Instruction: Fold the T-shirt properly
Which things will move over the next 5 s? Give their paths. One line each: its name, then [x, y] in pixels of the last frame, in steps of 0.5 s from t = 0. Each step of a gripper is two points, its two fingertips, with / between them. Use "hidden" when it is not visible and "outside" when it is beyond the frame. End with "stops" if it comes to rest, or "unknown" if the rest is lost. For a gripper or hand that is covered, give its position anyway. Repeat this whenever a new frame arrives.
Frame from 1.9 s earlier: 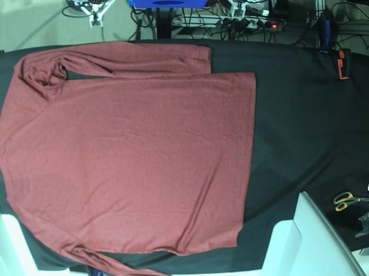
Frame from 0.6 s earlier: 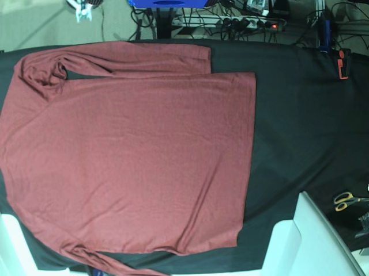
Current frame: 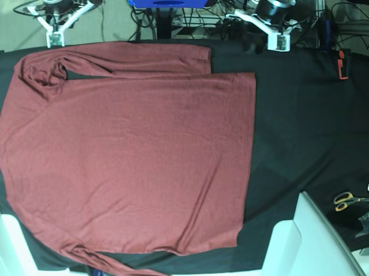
robot's left gripper: [256, 53]/[242, 51] [252, 61]/[229, 58] [252, 62]/[230, 59] [252, 62]/[230, 59] [252, 55]/[230, 52] [257, 60]/[233, 59] [256, 60]/[232, 59] [254, 67]/[232, 68] [252, 65]/[230, 66] [246, 65]/[223, 65] [229, 65]/[206, 64]
robot's right gripper: [70, 29]/[70, 29] [78, 44]/[78, 44] [44, 67]/[44, 67] [33, 68]/[32, 68] [12, 58]/[11, 58] [5, 67]/[4, 67] [14, 80]/[14, 80] [20, 85]/[20, 85] [21, 75]/[11, 76] [26, 82]/[6, 83] [31, 81]/[6, 82]

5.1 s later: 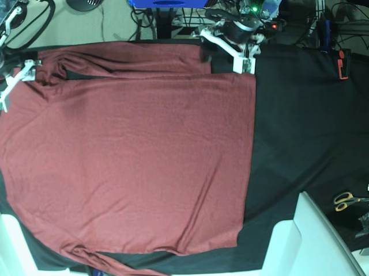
robot's left gripper: [229, 61]/[207, 60] [213, 64]/[192, 64] [202, 59]/[201, 59] [204, 59]/[203, 59] [205, 56]/[204, 56] [205, 58]/[204, 58] [200, 64]/[199, 64] [197, 77]/[196, 77] [196, 74]/[195, 74] stops
robot's right gripper: [31, 81]/[6, 82] [30, 79]/[7, 80] [22, 77]/outside [18, 68]/[1, 61] [28, 73]/[11, 65] [21, 70]/[21, 70] [16, 72]/[16, 71] [21, 78]/[21, 77] [27, 78]/[14, 74] [17, 95]/[4, 89] [16, 90]/[16, 89]

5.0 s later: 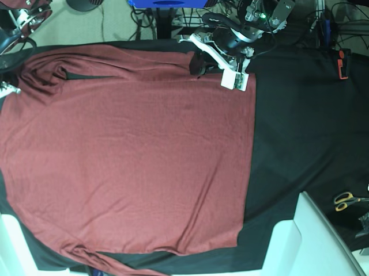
dark red long-sleeved T-shirt: [124, 155] [124, 159] [125, 162] [125, 163] [125, 163] [125, 164] [127, 165] stops
robot's left gripper: [196, 73]/[195, 73] [196, 97]/[195, 97] [220, 143]/[219, 144] [219, 154]/[219, 154] [220, 153]/[219, 154] [220, 153]/[219, 153] [224, 146]/[223, 146] [237, 145]/[237, 145] [242, 145]/[241, 146] [246, 147]/[246, 148] [251, 147]/[245, 151]
robot's right gripper: [16, 90]/[16, 89] [16, 90]/[16, 89] [17, 89]/[16, 89] [17, 88]/[17, 88] [19, 89]/[18, 88] [18, 105]/[18, 105] [19, 116]/[18, 115] [17, 120]/[16, 120] [27, 127]/[26, 127] [31, 131]/[30, 131] [36, 134]/[35, 134]

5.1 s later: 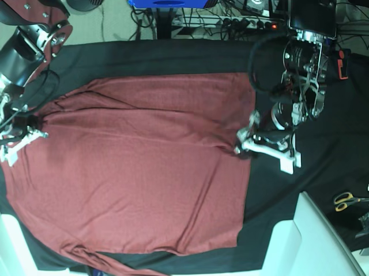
robot's left gripper: [255, 149]/[239, 159] [257, 138]/[227, 153] [261, 103]/[231, 114] [247, 107]/[247, 107] [258, 108]/[257, 108] [276, 106]/[276, 106] [275, 105]/[274, 105] [275, 103]/[274, 103] [275, 103]/[275, 103] [275, 100]/[275, 100] [275, 100]/[275, 100]
robot's right gripper: [38, 136]/[34, 134] [11, 154]/outside [24, 155]/[20, 154] [39, 153]/[39, 153] [16, 140]/[13, 138] [31, 136]/[20, 130] [29, 125]/[27, 124] [25, 122]/[24, 122] [18, 115]/[17, 115] [20, 109]/[19, 108] [12, 114]/[1, 104]

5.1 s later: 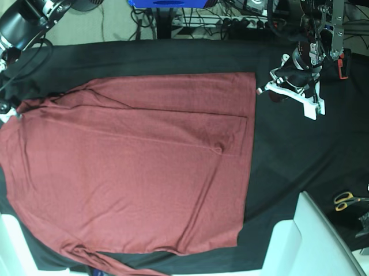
robot's left gripper: [276, 100]/[276, 100] [280, 83]/[263, 89] [292, 67]/[274, 74] [283, 57]/[266, 63] [283, 58]/[266, 63] [283, 58]/[266, 63] [283, 58]/[266, 64] [283, 58]/[266, 64] [282, 61]/[262, 70] [262, 73]/[244, 84] [254, 80]/[237, 91]
robot's right gripper: [8, 117]/outside [4, 122]/outside [11, 125]/[7, 111] [14, 133]/[10, 119] [15, 126]/[12, 112] [14, 121]/[11, 108] [14, 117]/[11, 104] [22, 126]/[18, 113] [22, 116]/[22, 115] stops

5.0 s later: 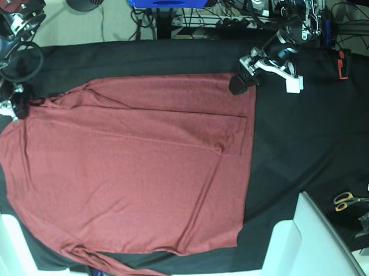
dark red long-sleeved T-shirt: [128, 165] [128, 165] [130, 161] [132, 156] [134, 152] [135, 154] [133, 161] [134, 170] [134, 171] [134, 174] [134, 174]
robot's left gripper: [254, 80]/[237, 91] [246, 80]/[245, 80] [253, 81]/[252, 82] [273, 72]/[273, 72] [268, 64]/[268, 65] [264, 73]/[264, 74] [263, 98]/[263, 98] [262, 104]/[262, 104] [263, 110]/[262, 111] [271, 112]/[270, 112] [271, 112]/[271, 112]
robot's right gripper: [22, 116]/[22, 115] [21, 113]/[21, 112] [14, 105]/[13, 105] [13, 103]/[13, 103] [9, 97]/[8, 96] [14, 115]/[13, 115] [15, 123]/[15, 122] [15, 130]/[14, 129] [11, 134]/[11, 133] [17, 139]/[16, 138] [17, 141]/[17, 140]

